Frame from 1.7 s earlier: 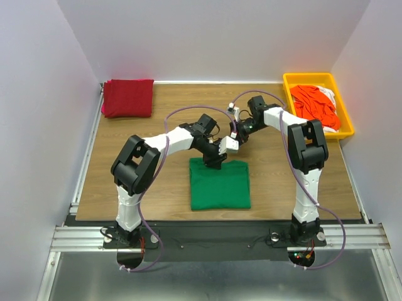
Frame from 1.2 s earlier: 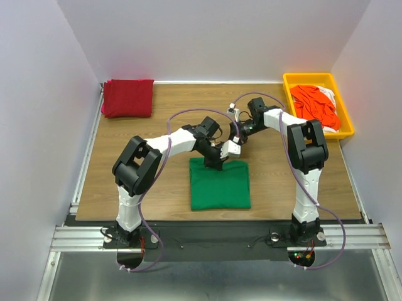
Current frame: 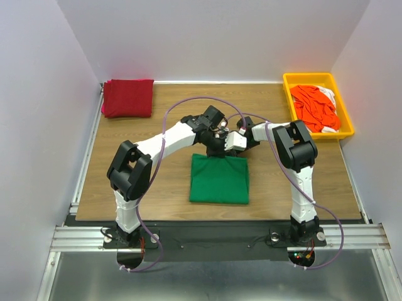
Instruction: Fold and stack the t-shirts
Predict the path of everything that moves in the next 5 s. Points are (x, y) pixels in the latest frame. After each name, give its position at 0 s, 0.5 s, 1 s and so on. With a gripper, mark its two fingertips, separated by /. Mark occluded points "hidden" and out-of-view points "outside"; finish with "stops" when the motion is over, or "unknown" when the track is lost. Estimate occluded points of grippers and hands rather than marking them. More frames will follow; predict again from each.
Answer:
green folded t-shirt: (219, 179) (219, 177) (219, 177) (219, 176) (219, 172) stops
left gripper: (220, 157)/(224, 157) (219, 155)/(223, 155) (219, 156)/(222, 156) (218, 155)/(222, 155) (218, 152)/(222, 152) (211, 150)/(216, 150) (198, 147)/(206, 147) (191, 147)/(200, 148) (191, 149)/(199, 149) (191, 151)/(197, 152) (192, 150)/(195, 151)
right gripper: (231, 154)/(237, 155) (230, 151)/(236, 152) (226, 143)/(233, 146) (225, 142)/(232, 145) (227, 143)/(233, 145) (228, 141)/(236, 142) (234, 144)/(243, 144) (236, 148)/(246, 146) (237, 151)/(245, 150) stops

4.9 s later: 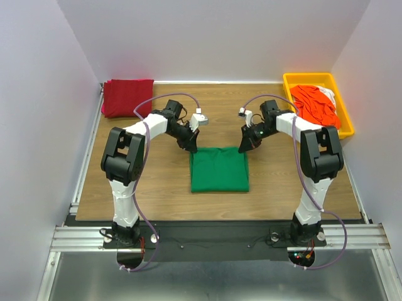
green folded t-shirt: (219, 169) (219, 167) (221, 166) (221, 166) (221, 166) (220, 162) (220, 161) (218, 158) (216, 155) (215, 154) (214, 147)
left gripper: (193, 152)/(196, 152) (190, 144)/(193, 145) (190, 144)/(193, 144) (191, 144)/(199, 145) (192, 150)/(198, 151) (193, 144)/(197, 144) (191, 143)/(194, 143) (187, 138)/(194, 136) (184, 133)/(193, 130) (201, 142)/(208, 140) (200, 138)/(206, 136)
right gripper: (239, 152)/(242, 152) (242, 150)/(246, 149) (242, 150)/(245, 150) (242, 150)/(245, 149) (242, 150)/(245, 149) (241, 144)/(244, 143) (241, 143)/(244, 142) (237, 133)/(243, 134) (234, 124)/(243, 126) (226, 139)/(234, 141) (226, 132)/(234, 134)

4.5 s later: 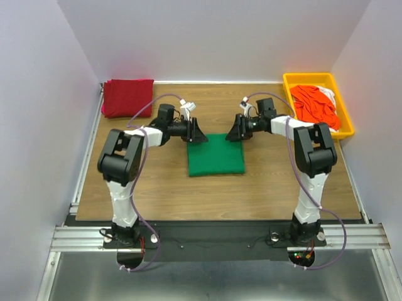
green folded t-shirt: (215, 154) (214, 147) (214, 146) (214, 147) (213, 146) (212, 143) stops
left gripper: (201, 142)/(208, 140) (200, 138)/(206, 136) (201, 146)/(207, 144) (199, 157)/(205, 156) (202, 166)/(208, 165) (187, 160)/(194, 157) (159, 137)/(169, 130) (149, 135)/(158, 128) (144, 137)/(153, 130) (149, 146)/(162, 138) (164, 150)/(175, 141)
right gripper: (225, 139)/(234, 141) (226, 132)/(234, 134) (225, 139)/(233, 141) (224, 150)/(232, 151) (221, 167)/(229, 167) (226, 162)/(234, 163) (203, 152)/(216, 157) (186, 154)/(202, 164) (178, 158)/(194, 169) (188, 159)/(196, 163) (189, 153)/(195, 157)

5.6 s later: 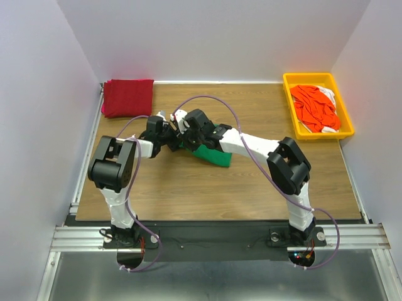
green folded t-shirt: (208, 144) (207, 141) (191, 115) (167, 95) (154, 88) (150, 78) (143, 82) (136, 85) (132, 93) (130, 95) (128, 95)
left gripper: (178, 149)/(185, 144) (180, 143)/(183, 140) (181, 108)/(184, 105) (157, 88)/(161, 86) (151, 81)/(154, 79) (147, 74)/(151, 72) (137, 77)/(140, 74) (126, 79)/(130, 77) (116, 91)/(119, 88) (111, 94)/(115, 91) (100, 88)/(109, 86)
right gripper: (187, 147)/(192, 150) (187, 148)/(193, 152) (193, 132)/(203, 148) (207, 129)/(217, 146) (207, 129)/(217, 146) (207, 129)/(217, 146) (207, 130)/(217, 147) (207, 130)/(217, 147) (206, 131)/(216, 148) (206, 132)/(216, 149) (215, 125)/(223, 142)

